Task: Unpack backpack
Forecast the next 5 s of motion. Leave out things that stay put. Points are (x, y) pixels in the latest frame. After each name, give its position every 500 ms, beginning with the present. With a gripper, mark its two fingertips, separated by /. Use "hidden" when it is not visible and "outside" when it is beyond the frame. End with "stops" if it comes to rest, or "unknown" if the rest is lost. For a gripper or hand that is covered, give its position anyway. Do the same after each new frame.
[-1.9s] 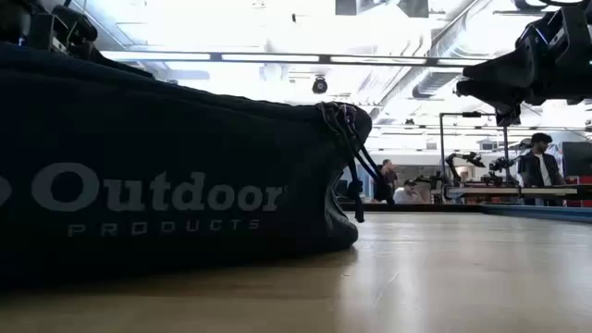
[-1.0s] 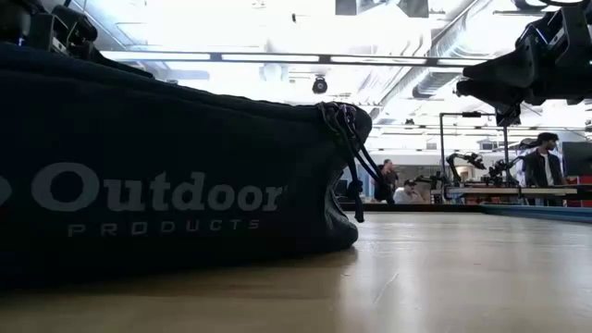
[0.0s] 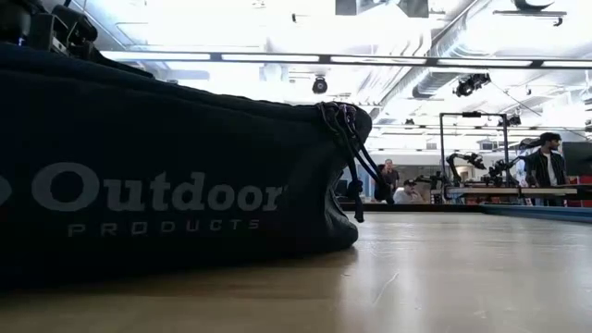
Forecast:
dark navy zippered bag: (162, 171) (162, 171) (162, 171) (162, 171) (139, 125) (261, 74) (325, 120) (315, 142) (288, 159) (258, 146) (237, 140)
robot's left gripper: (152, 76)/(151, 75) (152, 76)/(151, 75) (152, 76)/(151, 75) (152, 76)/(151, 75) (152, 76)/(151, 75) (152, 74)/(151, 73) (150, 72)/(150, 70) (137, 66)/(136, 64) (94, 66)/(94, 66) (106, 111)/(106, 108) (100, 119)/(99, 117)
robot's right gripper: outside outside (411, 115)/(325, 93) (322, 200)/(271, 152) (273, 117)/(273, 117) outside (307, 6)/(307, 6) (168, 110)/(168, 110) (157, 126)/(157, 126) outside (213, 74)/(211, 105)

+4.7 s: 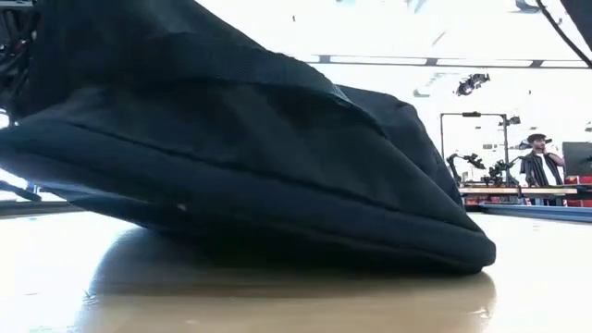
dark navy zippered bag: (236, 143) (238, 138) (240, 132) (249, 156) (246, 172) (229, 175) (212, 179) (202, 169) (194, 139) (209, 156) (217, 166)
robot's left gripper: (108, 117)/(108, 114) (90, 90)/(90, 87) (110, 78)/(109, 76) (113, 76)/(112, 74) (103, 74)/(101, 71) (116, 42)/(112, 35) (39, 15)/outside (15, 65)/outside (35, 102)/(18, 68) (97, 49)/(83, 20) (104, 95)/(96, 70)
robot's right gripper: outside (230, 123)/(230, 153) (248, 179)/(247, 184) (308, 126)/(308, 126) (403, 172)/(403, 172) (396, 66)/(379, 86) outside/(219, 2) (205, 157)/(198, 175) (241, 200)/(241, 200) (271, 116)/(271, 116) (274, 107)/(274, 107)

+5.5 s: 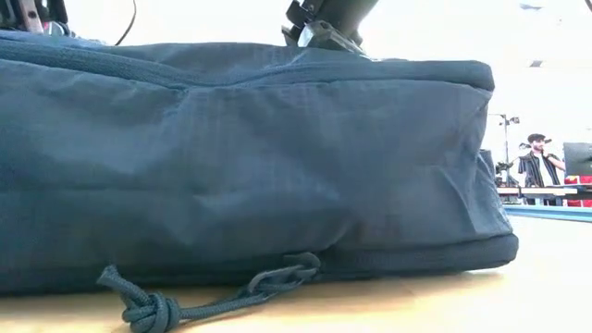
dark navy zippered bag: (217, 165) (197, 170) (204, 176) (216, 182) (216, 183) (204, 177) (203, 174) (203, 174) (191, 174) (178, 176) (172, 168)
robot's left gripper: (106, 128)/(102, 112) (161, 111)/(161, 111) (178, 100)/(178, 100) (190, 74)/(190, 74) (190, 76)/(190, 76) (179, 93)/(178, 93) (181, 91)/(181, 91) (182, 90)/(182, 90) (176, 92)/(176, 92) (157, 118)/(157, 118) (136, 161)/(136, 162)
robot's right gripper: (272, 109)/(272, 109) (275, 124)/(273, 118) (263, 16)/(251, 20) (229, 84)/(222, 82) (209, 93)/(208, 93) (252, 84)/(252, 84) (237, 99)/(235, 95) (207, 110)/(203, 104) (234, 104)/(234, 104) (362, 130)/(362, 130) (409, 136)/(409, 136)

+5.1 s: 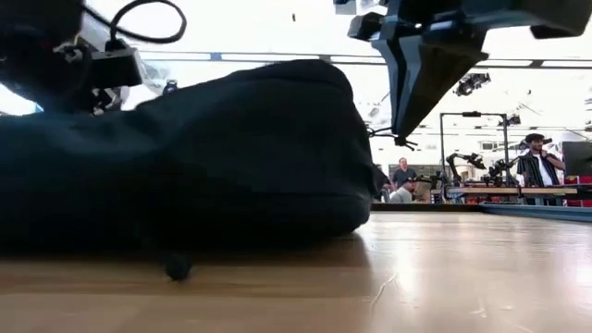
dark navy zippered bag: (171, 166) (176, 171) (181, 162) (183, 162) (185, 162) (183, 165) (181, 167) (180, 168) (190, 172) (208, 176) (227, 168)
robot's left gripper: (134, 162)/(134, 164) (151, 63)/(140, 57) (325, 52)/(312, 36) (390, 133)/(378, 125) (367, 103)/(366, 102) (351, 114)/(351, 114) (345, 112)/(345, 112) (344, 115)/(344, 115) (348, 128)/(348, 128) (328, 130)/(328, 130) (299, 47)/(300, 44)
robot's right gripper: (408, 134)/(408, 134) (417, 97)/(417, 97) (405, 59)/(405, 59) (411, 52)/(411, 52) (438, 81)/(438, 81) (438, 35)/(438, 35) (392, 66)/(391, 45) (371, 141)/(373, 133) (395, 145)/(395, 145) (309, 102)/(309, 102) outside

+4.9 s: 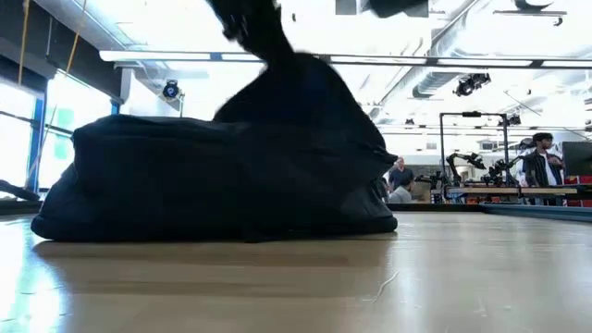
dark navy zippered bag: (227, 169) (227, 165) (227, 166) (224, 173) (219, 182) (219, 182) (219, 182) (254, 176) (305, 169) (300, 175) (297, 177)
robot's left gripper: (302, 69)/(303, 68) (293, 40)/(295, 37) (279, 57)/(276, 50) (261, 51)/(266, 58) (216, 46)/(203, 39) (231, 33)/(219, 14) (263, 100)/(260, 99) (208, 128)/(210, 144) (267, 24)/(271, 10) (329, 84)/(338, 87) (319, 85)/(319, 85)
robot's right gripper: (376, 14)/(376, 14) (461, 44)/(437, 27) (415, 111)/(378, 90) (438, 117)/(406, 102) (467, 120)/(446, 107) (410, 155)/(393, 133) (390, 185)/(369, 159) (391, 142)/(390, 141) (357, 147)/(357, 147) (350, 151)/(350, 151) (356, 159)/(356, 159)

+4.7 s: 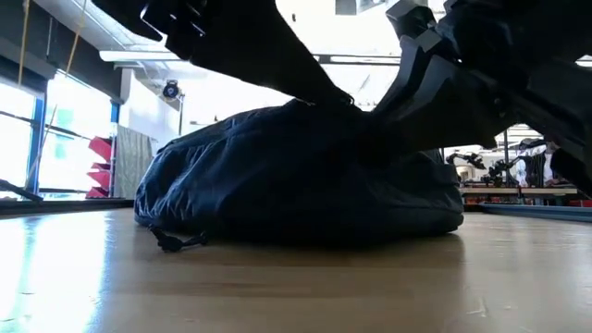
dark navy zippered bag: (299, 176) (296, 178) (296, 176) (297, 163) (293, 150) (308, 163) (313, 166) (320, 162) (328, 157) (314, 173) (295, 179)
robot's left gripper: (332, 82)/(338, 82) (258, 139)/(258, 139) (138, 135)/(138, 136) (131, 134)/(131, 136) (100, 111)/(102, 116) (167, 164)/(172, 172) (153, 62)/(139, 65) (256, 26)/(231, 60) (295, 12)/(295, 14) (237, 87)/(237, 87) (218, 101)/(224, 111)
robot's right gripper: (352, 155)/(352, 155) (359, 162)/(359, 162) (376, 156)/(376, 156) (348, 122)/(348, 122) (350, 109)/(346, 106) (297, 27)/(290, 26) outside outside outside (513, 21)/(438, 29) (498, 77)/(431, 64)

